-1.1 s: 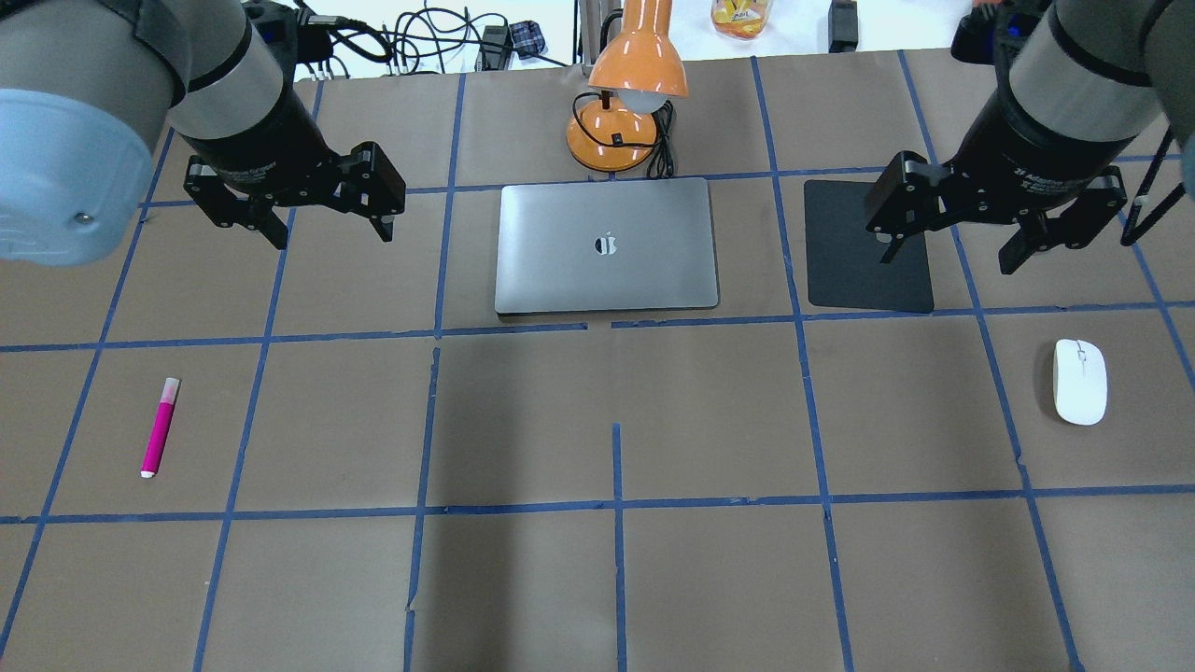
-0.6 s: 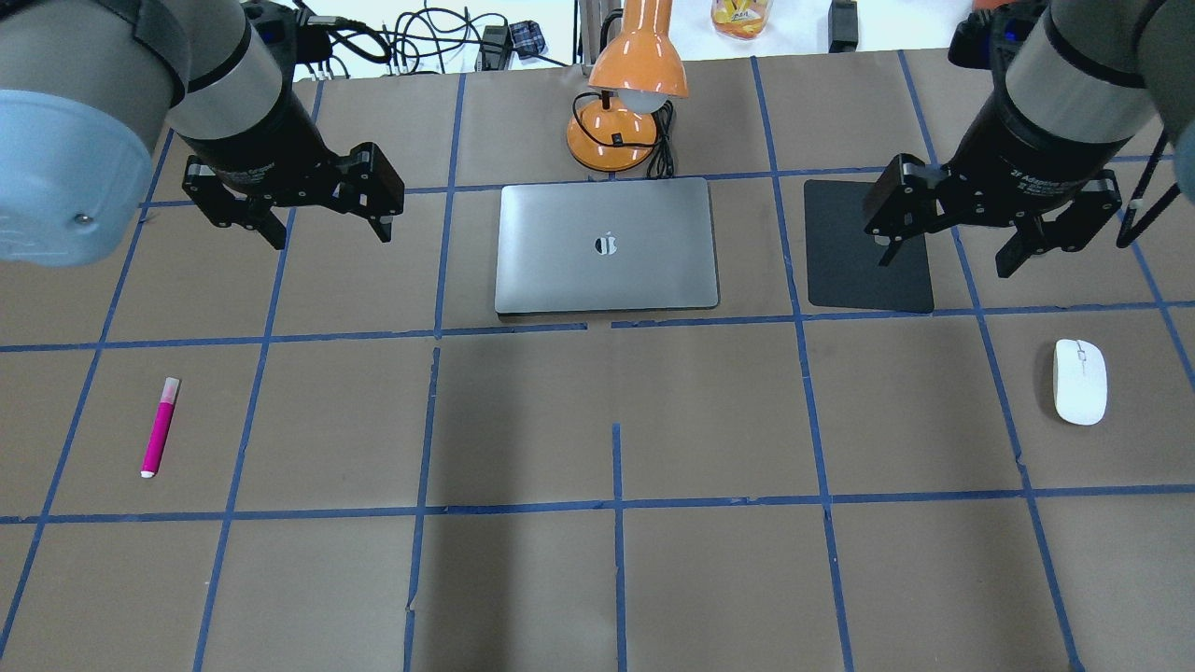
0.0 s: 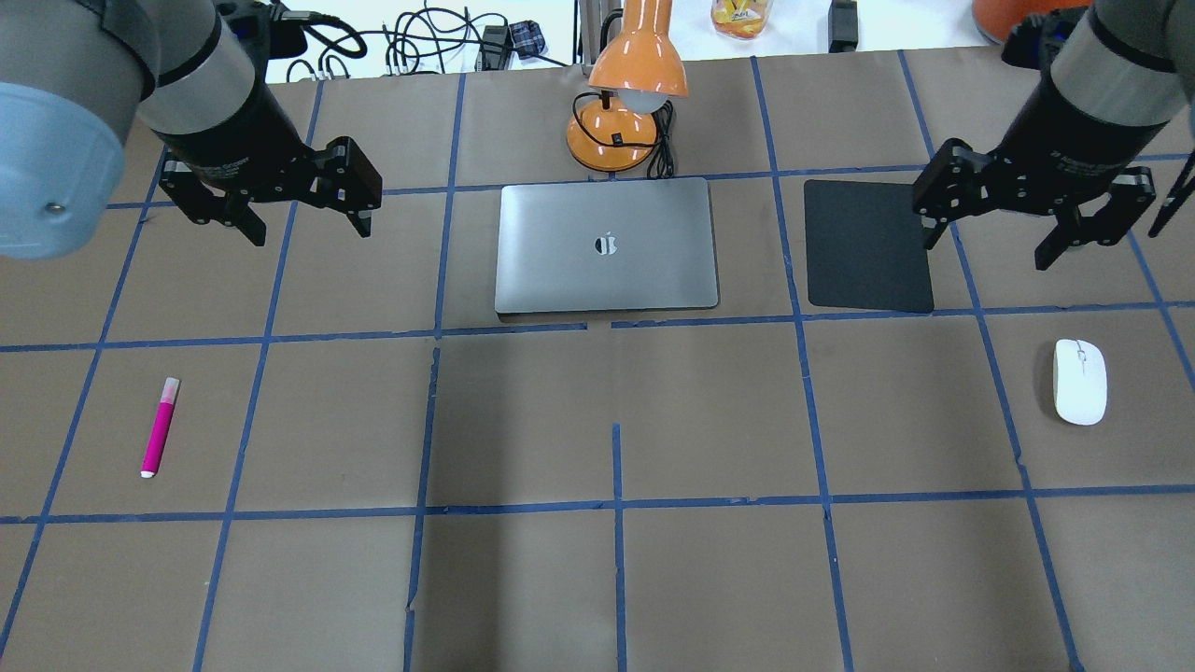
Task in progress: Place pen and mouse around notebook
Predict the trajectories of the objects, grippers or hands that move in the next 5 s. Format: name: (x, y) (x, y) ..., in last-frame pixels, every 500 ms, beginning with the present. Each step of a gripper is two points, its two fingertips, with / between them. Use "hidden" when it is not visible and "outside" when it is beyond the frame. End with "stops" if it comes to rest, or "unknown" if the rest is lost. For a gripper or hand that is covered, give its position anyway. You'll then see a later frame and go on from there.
pink marker pen: (161, 427) (161, 427) (161, 427) (161, 427) (161, 427) (161, 427) (158, 426) (179, 414) (269, 400) (386, 386) (508, 369)
robot's left gripper: (266, 238)/(362, 230) (180, 240)/(273, 239) (80, 308)/(159, 310) (74, 384)/(140, 392) (122, 433)/(184, 438) (142, 434)/(185, 437) (156, 434)/(168, 434) (169, 424)/(182, 422) (259, 406)/(272, 401) (382, 400)/(393, 392) (510, 376)/(517, 365)
robot's right gripper: (931, 244)/(1034, 263) (1030, 245)/(1124, 273) (1093, 265)/(1179, 296) (1099, 279)/(1181, 311) (1064, 321)/(1140, 351) (1045, 351)/(1119, 380) (1038, 361)/(1110, 390) (1047, 368)/(1121, 397) (1049, 371)/(1123, 400) (1045, 374)/(1119, 403) (1048, 377)/(1112, 403)

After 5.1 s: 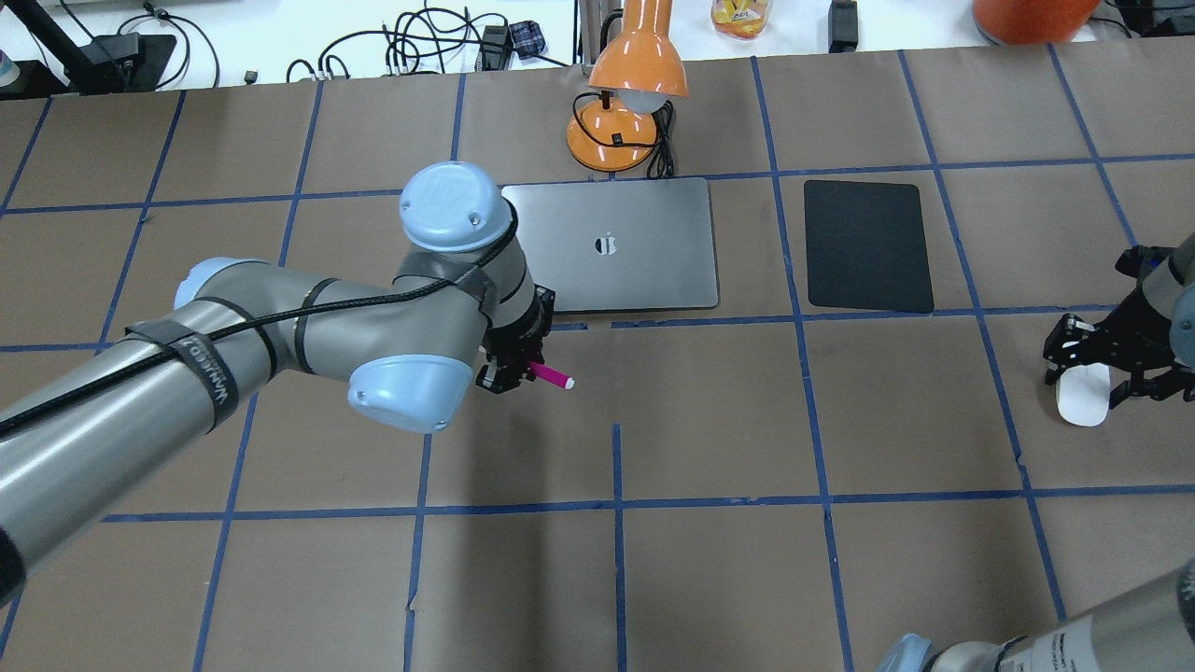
pink marker pen: (527, 366) (576, 381) (611, 392) stops
white computer mouse: (1083, 385) (1088, 380) (1094, 370) (1076, 334) (1025, 291) (968, 263) (911, 236) (878, 223) stops
robot's left gripper: (526, 375)/(532, 363) (601, 386)/(605, 374) (617, 402)/(620, 391) (619, 399)/(623, 373) (589, 371)/(626, 315) (491, 312)/(571, 287) (376, 255)/(467, 245) (310, 256)/(404, 249) (299, 251)/(394, 244) stops
robot's right gripper: (1048, 378)/(1111, 403) (1057, 381)/(1107, 400) (1061, 375)/(1110, 393) (1053, 335)/(1104, 349) (984, 289)/(1034, 296) (913, 260)/(959, 261) (870, 243)/(914, 241) (854, 236)/(896, 234) (837, 226)/(892, 222) (854, 202)/(930, 195) (884, 226)/(980, 225)

